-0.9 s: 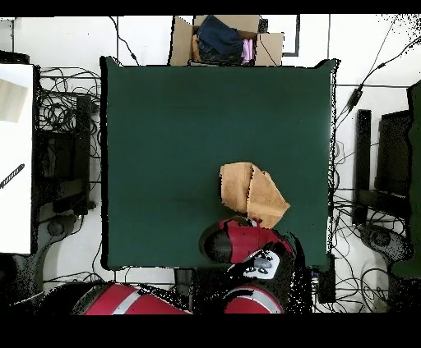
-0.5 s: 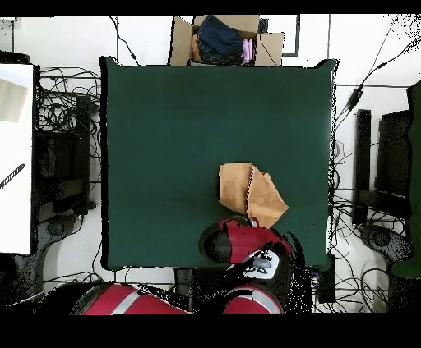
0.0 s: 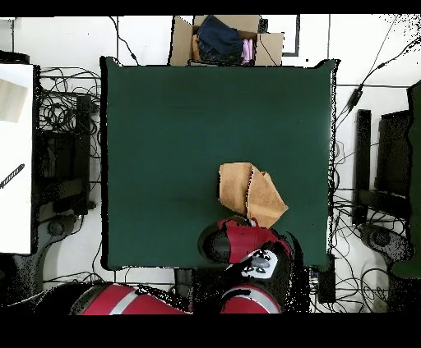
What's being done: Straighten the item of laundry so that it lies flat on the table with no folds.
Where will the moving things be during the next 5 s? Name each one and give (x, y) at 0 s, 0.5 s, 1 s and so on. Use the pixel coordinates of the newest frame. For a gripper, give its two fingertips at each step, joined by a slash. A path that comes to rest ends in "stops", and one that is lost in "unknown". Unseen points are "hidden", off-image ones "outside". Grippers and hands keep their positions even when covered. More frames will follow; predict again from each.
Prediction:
tan cloth: (252, 195) (248, 195) (244, 197) (242, 198) (241, 199) (239, 200) (236, 200) (234, 199) (233, 198) (231, 196) (229, 193)
gripper: (250, 220)/(250, 220) (247, 221)/(247, 221) (233, 226)/(233, 226) (230, 227)/(230, 227) (229, 226)/(230, 226) (226, 226)/(226, 226) (222, 224)/(223, 224) (221, 221)/(221, 221) (217, 219)/(217, 219) (217, 217)/(217, 217) (219, 211)/(219, 211)

